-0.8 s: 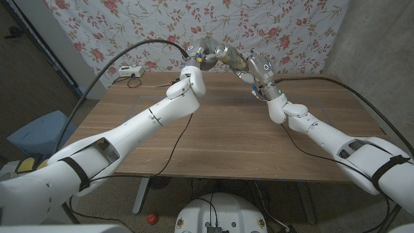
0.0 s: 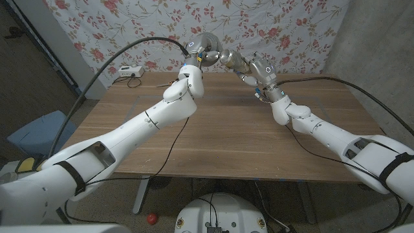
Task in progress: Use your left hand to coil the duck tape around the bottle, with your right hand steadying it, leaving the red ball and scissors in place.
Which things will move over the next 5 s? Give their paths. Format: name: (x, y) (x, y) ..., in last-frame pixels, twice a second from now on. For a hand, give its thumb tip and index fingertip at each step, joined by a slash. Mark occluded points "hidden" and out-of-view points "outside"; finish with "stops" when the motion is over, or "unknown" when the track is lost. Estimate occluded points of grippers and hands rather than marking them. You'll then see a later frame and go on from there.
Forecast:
gray duct tape roll: (208, 53) (208, 55) (205, 61) (203, 72) (201, 83) (203, 90) (204, 96) stops
clear plastic bottle: (235, 61) (235, 61) (232, 67) (228, 75) (225, 83) (224, 89) (224, 95) stops
left robot hand: (219, 54)/(219, 46) (219, 57)/(218, 49) (216, 63)/(215, 54) (213, 74)/(213, 65) (212, 84)/(210, 75) (212, 91)/(210, 83) (214, 97)/(211, 89) (215, 101)/(212, 93) (216, 104)/(213, 94) (217, 95)/(217, 90) (218, 79)/(222, 84)
right robot hand: (234, 71)/(241, 57) (235, 71)/(241, 58) (232, 76)/(235, 61) (230, 83)/(231, 68) (229, 90)/(227, 76) (229, 96)/(225, 83) (228, 102)/(224, 89) (230, 104)/(223, 90) (229, 103)/(223, 84) (230, 95)/(225, 81) (232, 84)/(228, 80)

